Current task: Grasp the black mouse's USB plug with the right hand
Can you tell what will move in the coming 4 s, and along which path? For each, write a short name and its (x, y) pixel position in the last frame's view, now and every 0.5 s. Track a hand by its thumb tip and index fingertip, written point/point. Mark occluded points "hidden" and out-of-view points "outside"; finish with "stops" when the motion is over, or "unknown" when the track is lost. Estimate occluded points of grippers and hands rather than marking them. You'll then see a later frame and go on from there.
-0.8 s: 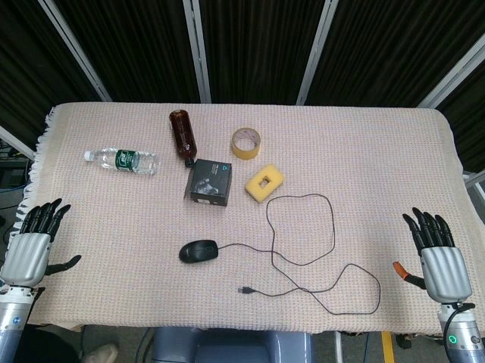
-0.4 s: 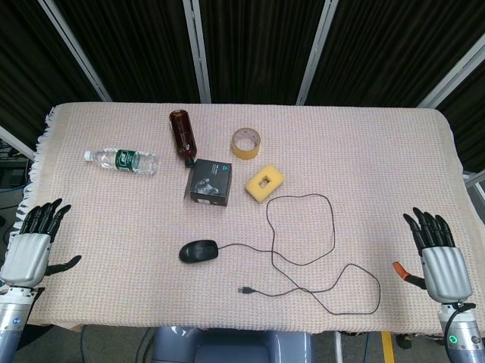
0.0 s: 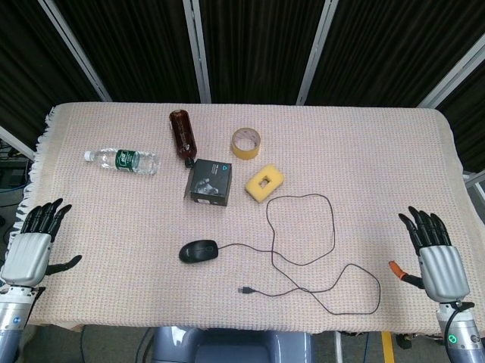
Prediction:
black USB plug: (246, 290) (246, 290) (246, 290) (246, 290) (246, 290) (246, 290) (246, 290) (247, 286) (249, 272)
right robot hand: (391, 262)/(399, 215) (348, 273)/(343, 242) (306, 288)/(294, 266) (274, 297)/(261, 278) (255, 301)/(245, 284) (249, 297)/(243, 281) (247, 295)/(243, 281) (247, 290)/(246, 282) (249, 276)/(249, 269)

